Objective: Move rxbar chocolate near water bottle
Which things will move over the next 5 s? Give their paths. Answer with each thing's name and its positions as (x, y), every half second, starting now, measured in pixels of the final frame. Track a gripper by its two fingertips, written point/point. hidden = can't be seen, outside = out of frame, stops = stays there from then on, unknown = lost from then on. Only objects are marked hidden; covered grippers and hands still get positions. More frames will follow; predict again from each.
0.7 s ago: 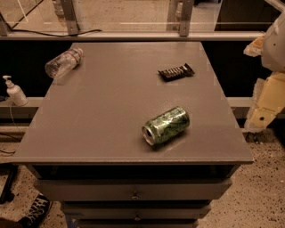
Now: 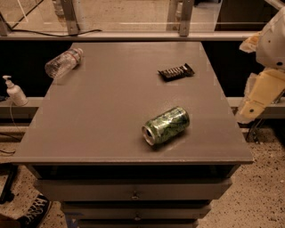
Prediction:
black rxbar chocolate bar: (176, 73) (176, 73) (176, 73) (176, 73) (176, 73) (176, 73) (175, 73) (173, 73) (171, 72) (167, 69) (153, 62)
robot gripper: (240, 119)/(241, 48) (216, 93)/(228, 38) (190, 76)/(210, 39) (176, 77)/(197, 46) (170, 80)/(191, 50) (170, 84)/(188, 53) (171, 82)/(183, 59) (173, 78)/(178, 65) (174, 73)/(176, 67) (172, 69)/(174, 63) (159, 60)/(161, 55)

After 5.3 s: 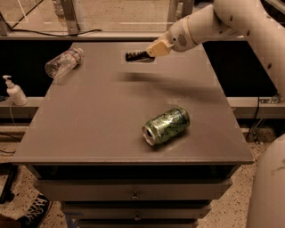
black rxbar chocolate bar: (141, 56) (131, 55) (123, 54) (107, 56) (100, 60) (94, 62) (93, 64) (93, 66) (95, 70) stops
robot gripper: (148, 53)/(150, 49) (138, 52)/(140, 48) (130, 51)/(132, 47) (113, 54)/(115, 49) (105, 57)/(107, 53) (99, 59)/(101, 55) (98, 61)/(99, 57) (95, 63)/(99, 57) (90, 68)/(99, 54) (92, 73)/(113, 45) (118, 59)/(141, 27)

